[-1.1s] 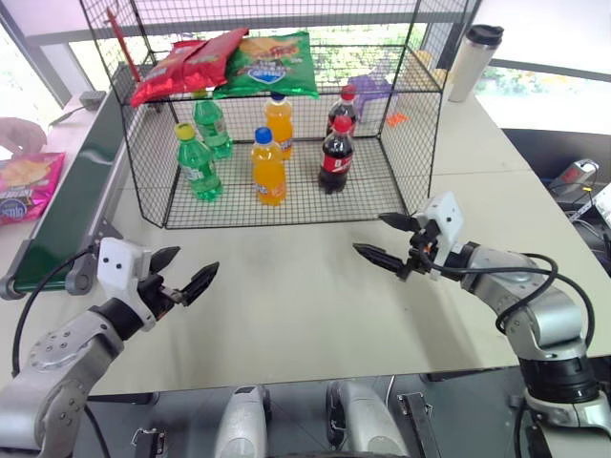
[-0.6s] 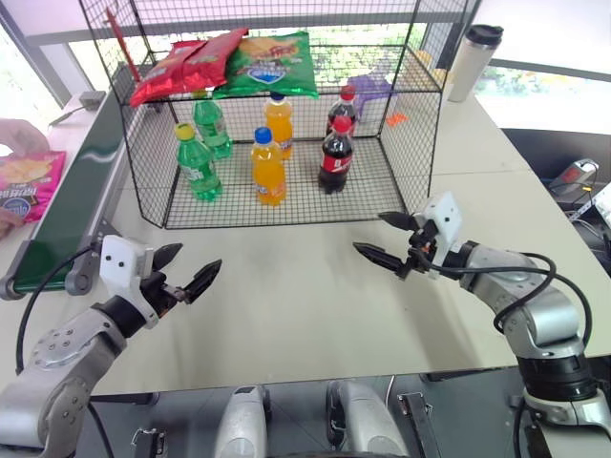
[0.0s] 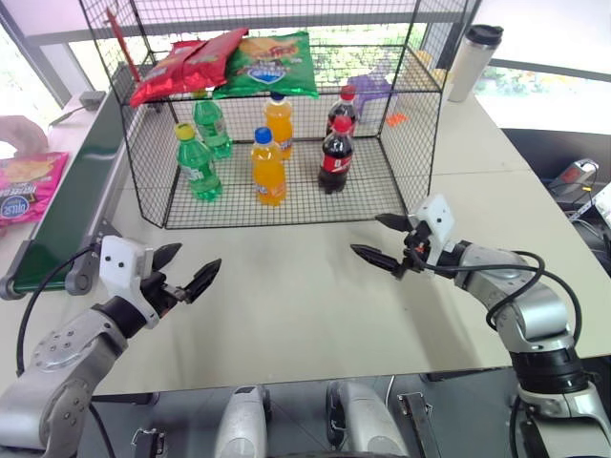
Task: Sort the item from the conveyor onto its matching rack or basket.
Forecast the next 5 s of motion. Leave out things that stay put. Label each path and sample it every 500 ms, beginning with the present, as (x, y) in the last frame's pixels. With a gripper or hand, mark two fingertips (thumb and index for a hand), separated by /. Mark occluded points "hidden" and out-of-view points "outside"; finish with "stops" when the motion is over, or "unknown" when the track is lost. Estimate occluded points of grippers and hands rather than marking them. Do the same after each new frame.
pink chip bag: (24, 188) (22, 160) (79, 107) (101, 118) (86, 146) (74, 177) (56, 222) (48, 248) (46, 245) (40, 232) (39, 237)
left gripper: (182, 244)/(221, 259) (180, 246)/(220, 261) (174, 248)/(215, 264) (114, 239)/(164, 265) (20, 253)/(72, 284) (0, 323)/(21, 330) (0, 301)/(29, 324) (9, 271)/(46, 305) (22, 272)/(27, 283) (18, 258)/(22, 266) (17, 254)/(22, 263)
right gripper: (374, 218)/(350, 246) (372, 214)/(348, 243) (364, 212)/(340, 241) (353, 197)/(333, 229) (320, 187)/(308, 226) (270, 202)/(265, 251) (276, 202)/(269, 248) (283, 197)/(272, 240) (289, 195)/(276, 235) stops
hand on the left: (5, 227)/(0, 232) (7, 189)/(1, 195) (47, 124)/(41, 135) (56, 112)/(49, 124) outside outside outside outside outside outside outside
hand on the right: (19, 156)/(35, 157) (18, 134)/(30, 135) (74, 78)/(86, 72) (103, 64)/(115, 53) outside outside outside outside outside outside outside

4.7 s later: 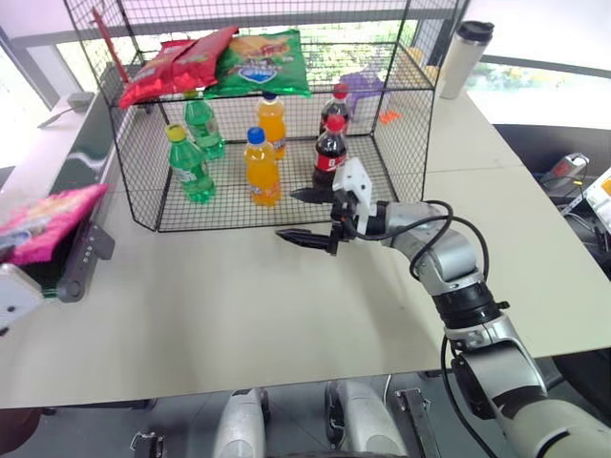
pink chip bag: (38, 225) (40, 244) (38, 248) (19, 193) (87, 125) (191, 98) (236, 117) (273, 121) (341, 82) (393, 52) (381, 56)
left gripper: (13, 247)/(18, 255) (20, 259)/(24, 268) (25, 265)/(28, 274) outside outside (140, 94)/(133, 86) (196, 114)/(188, 107) (187, 119)/(176, 108) (173, 125)/(171, 123) (205, 156)/(226, 172) (217, 167)/(237, 181)
right gripper: (290, 194)/(276, 233) (293, 190)/(277, 229) (295, 188)/(278, 226) (309, 165)/(293, 199) (319, 150)/(304, 183) (322, 139)/(307, 172) (314, 134)/(305, 155) (316, 141)/(312, 149) (368, 97)/(363, 104) (409, 58)/(408, 58) (392, 67)/(395, 58)

